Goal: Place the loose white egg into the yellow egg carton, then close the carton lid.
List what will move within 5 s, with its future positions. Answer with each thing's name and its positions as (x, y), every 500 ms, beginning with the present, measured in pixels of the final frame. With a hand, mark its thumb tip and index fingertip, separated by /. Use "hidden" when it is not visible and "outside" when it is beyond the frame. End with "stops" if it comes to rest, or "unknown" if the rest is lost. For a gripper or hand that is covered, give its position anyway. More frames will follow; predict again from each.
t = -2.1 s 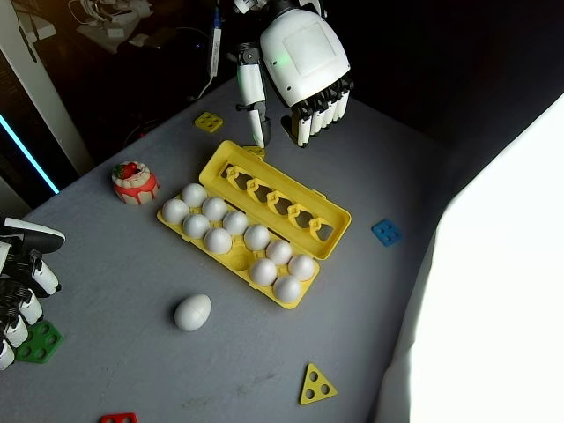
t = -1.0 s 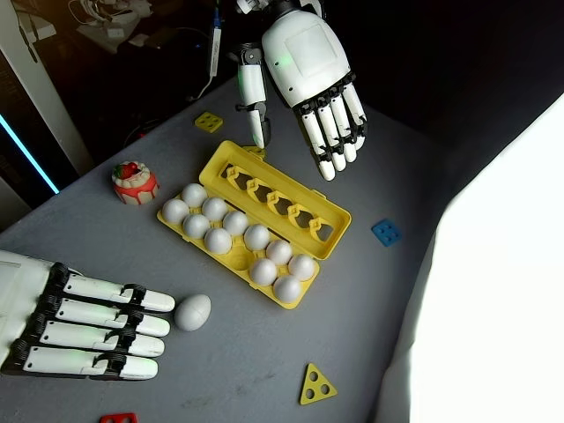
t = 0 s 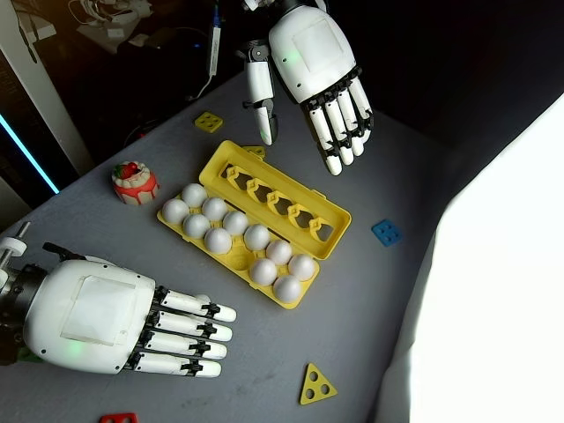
white egg: (192, 313) (192, 313) (192, 313) (192, 313) (193, 312) (194, 312) (199, 303) (207, 289) (222, 270) (231, 252) (237, 239)
left robot hand: (150, 290)/(236, 315) (161, 291)/(238, 316) (175, 293)/(243, 320) (176, 293)/(239, 320) (179, 295)/(235, 320) (182, 296)/(231, 321) (189, 289)/(234, 312) (198, 274)/(242, 298) (212, 256)/(254, 281) (221, 237)/(262, 262) (228, 225)/(266, 248)
right robot hand: (269, 145)/(337, 174) (279, 142)/(346, 170) (277, 141)/(343, 169) (276, 139)/(342, 169) (278, 141)/(346, 171) (280, 144)/(351, 174) (282, 143)/(354, 171) (284, 140)/(355, 166) (284, 139)/(353, 165) (273, 142)/(339, 169) (260, 145)/(323, 174)

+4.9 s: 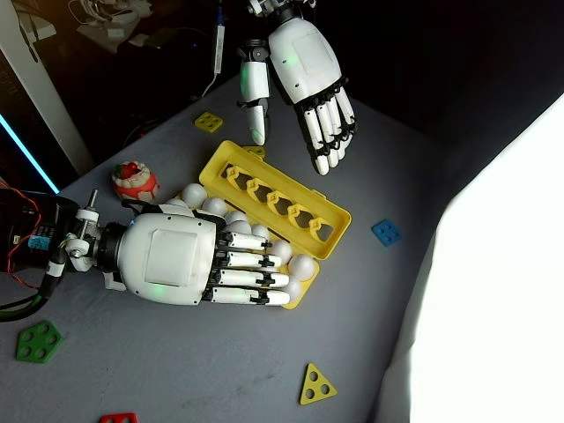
white egg: (236, 237) (241, 247) (243, 242) hidden hidden (240, 256) (240, 256) (239, 256) (238, 257) (236, 259) (233, 262)
left robot hand: (227, 224)/(265, 245) (232, 232)/(269, 258) (235, 227)/(272, 253) (240, 219)/(294, 257) (212, 245)/(273, 300) (165, 279)/(226, 347) (95, 304)/(137, 370) (85, 309)/(129, 377) (88, 303)/(133, 371) (90, 298)/(138, 365) (92, 294)/(142, 361)
right robot hand: (260, 145)/(323, 174) (261, 145)/(323, 174) (261, 145)/(323, 174) (262, 144)/(325, 174) (282, 141)/(338, 171) (300, 140)/(344, 170) (297, 149)/(321, 176) (296, 156)/(316, 180) (289, 164)/(308, 183) (281, 172)/(300, 187) (276, 179)/(293, 192)

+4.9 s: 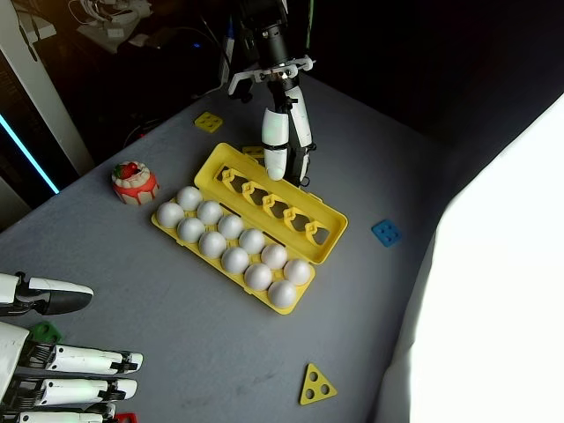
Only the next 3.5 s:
yellow egg carton: (249, 228) (245, 234) (240, 236) (232, 248) stops
left robot hand: (93, 293)/(142, 360) (92, 294)/(143, 362) (94, 291)/(145, 361) (94, 290)/(143, 360) (95, 291)/(144, 359) (94, 292)/(143, 360) (95, 290)/(134, 358) (98, 285)/(113, 356)
right robot hand: (276, 179)/(293, 190) (275, 180)/(293, 197) (251, 174)/(283, 206) (188, 174)/(227, 213) (156, 184)/(198, 221) (156, 186)/(200, 224) (204, 174)/(251, 211) (236, 157)/(269, 179)

